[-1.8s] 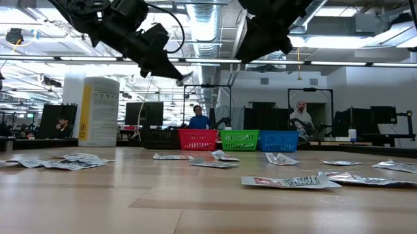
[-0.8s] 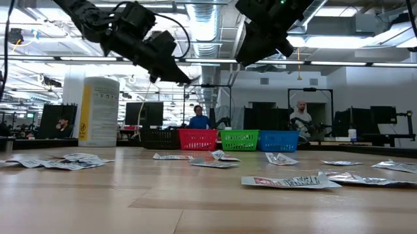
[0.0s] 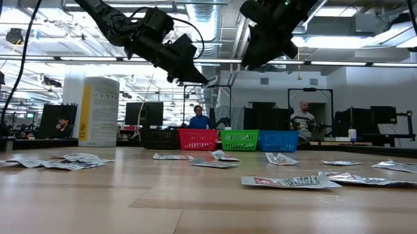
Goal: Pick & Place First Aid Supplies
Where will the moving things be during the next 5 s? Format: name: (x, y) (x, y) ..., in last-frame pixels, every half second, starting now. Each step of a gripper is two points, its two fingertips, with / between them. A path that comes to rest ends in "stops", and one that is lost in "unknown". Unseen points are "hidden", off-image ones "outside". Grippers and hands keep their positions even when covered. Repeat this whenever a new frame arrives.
white foil first aid packet: (210, 82) (203, 91) (203, 112) hidden hidden hidden hidden hidden hidden hidden hidden
white foil first aid packet: (79, 157) (79, 157) (79, 157) (79, 157) (79, 157) (79, 157) (79, 157) (78, 157) (83, 157) (81, 156) (115, 134)
robot's left gripper: (205, 81)/(205, 81) (198, 89)/(198, 89) (198, 108)/(198, 108) (198, 107)/(200, 107) (185, 71)/(187, 70) (140, 80)/(139, 78) (93, 129)/(89, 128) (78, 155)/(73, 155) (75, 160)/(75, 160) (81, 150)/(81, 150) (111, 125)/(111, 125)
robot's right gripper: (244, 67)/(249, 70) (243, 66)/(248, 69) (243, 66)/(249, 69) (242, 65)/(247, 68) (238, 77)/(244, 80) stops

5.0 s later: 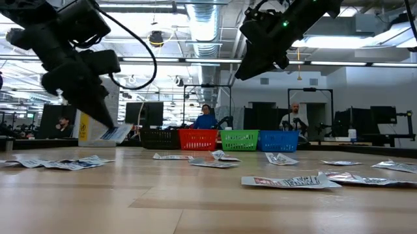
white foil first aid packet: (115, 134) (147, 111) (175, 95) (192, 106) (201, 113) hidden hidden hidden hidden hidden hidden
robot's left gripper: (111, 125)/(111, 125) (144, 100)/(144, 100) (173, 90)/(173, 90) (197, 107)/(197, 107) (194, 109)/(194, 109) (193, 108)/(196, 108) (190, 79)/(192, 78) (156, 77)/(156, 75) (117, 92)/(114, 88) (97, 94)/(92, 91) (99, 92)/(93, 89)
robot's right gripper: (237, 78)/(241, 79) (238, 80)/(242, 81) (239, 81)/(244, 82) (244, 85)/(249, 87) (245, 85)/(250, 87) (243, 84)/(249, 86) (243, 83)/(248, 85) stops

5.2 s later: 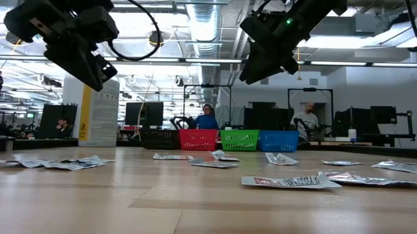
white foil first aid packet: (31, 162) (31, 162) (31, 162) (31, 162) (31, 162) (30, 162) (28, 162) (24, 162) (21, 162) (21, 162) (28, 161)
white foil first aid packet: (73, 165) (73, 165) (73, 165) (73, 165) (73, 165) (75, 165) (79, 166) stops
robot's left gripper: (99, 89)/(93, 85) (80, 86)/(72, 81) (47, 66)/(34, 60) (47, 70)/(36, 64) (53, 108)/(41, 104) (39, 154)/(28, 153) (33, 173)/(28, 174) (36, 143)/(36, 143) (43, 146)/(38, 146) (37, 161)/(26, 160) (50, 168)/(37, 171)
robot's right gripper: (241, 81)/(247, 83) (241, 80)/(247, 83) (238, 76)/(243, 80) (238, 70)/(243, 74) (247, 54)/(249, 60) (252, 48)/(253, 55) (251, 49)/(253, 56) stops

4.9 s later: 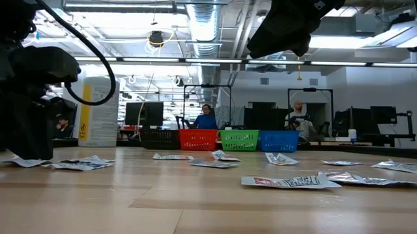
white foil first aid packet: (25, 161) (40, 161) (38, 161) (37, 161) (38, 160) (43, 157) (67, 144) (105, 114) (141, 94) (171, 92) (201, 90)
white foil first aid packet: (81, 166) (85, 166) (85, 166) (85, 166) (85, 166) (88, 164) (104, 155) (111, 160) (113, 166) stops
white foil first aid packet: (90, 160) (96, 160) (96, 160) (96, 160) (102, 159) (103, 160) (108, 157) (110, 159) stops
robot's left gripper: (49, 163)/(36, 165) (49, 171)/(44, 172) (60, 151)/(60, 151) (68, 137)/(65, 136) (73, 162)/(54, 167) (62, 171)/(58, 172) (74, 150)/(74, 150) (110, 102)/(110, 102) (156, 87)/(156, 87) (171, 80)/(171, 80) (200, 91)/(200, 91)
robot's right gripper: (249, 50)/(251, 57) (249, 50)/(251, 57) (249, 51)/(251, 57) (249, 50)/(251, 57) (248, 50)/(251, 57) (248, 50)/(251, 57) (248, 50)/(251, 57) (248, 50)/(251, 57) (244, 58)/(247, 63) (238, 75)/(243, 78) (239, 79)/(244, 82)

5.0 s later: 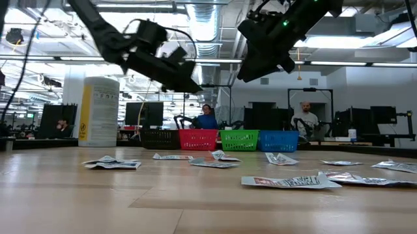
white foil first aid packet: (201, 90) (205, 111) (205, 120) hidden hidden hidden hidden hidden hidden hidden hidden
robot's left gripper: (200, 91)/(200, 91) (202, 110)/(202, 110) (201, 110)/(203, 110) (201, 109)/(204, 110) (200, 95)/(203, 95) (179, 82)/(180, 80) (150, 81)/(148, 78) (108, 86)/(102, 81) (78, 93)/(69, 87) (35, 89)/(19, 80) (25, 94)/(8, 85)
robot's right gripper: (239, 79)/(244, 82) (248, 88)/(254, 90) (247, 88)/(253, 89) (247, 85)/(252, 88) (247, 80)/(252, 83) (251, 64)/(256, 69) (262, 38)/(266, 46) (262, 26)/(266, 36) (265, 22)/(268, 32) (272, 15)/(274, 27) (273, 15)/(275, 26)

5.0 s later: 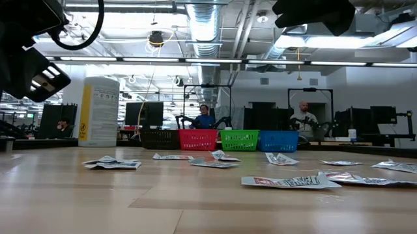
white foil first aid packet: (110, 161) (110, 161) (110, 161) (110, 161) (110, 161) (110, 161) (116, 160) (125, 159) (133, 147) (155, 105) (178, 90)
robot's left gripper: (25, 94)/(8, 85) (15, 93)/outside outside outside (57, 126)/(30, 124) (122, 130)/(114, 130) (115, 153)/(102, 155) (114, 170)/(106, 172) (116, 161)/(115, 162) (155, 105)/(155, 105) (177, 90)/(177, 90)
robot's right gripper: (273, 15)/(275, 26) (273, 16)/(275, 27) (272, 16)/(275, 27) (271, 18)/(273, 28) (270, 21)/(273, 31) (266, 29)/(269, 38) (269, 34)/(271, 41) (268, 34)/(271, 41) (268, 34)/(271, 42) (268, 45)/(271, 51) (255, 66)/(259, 67)

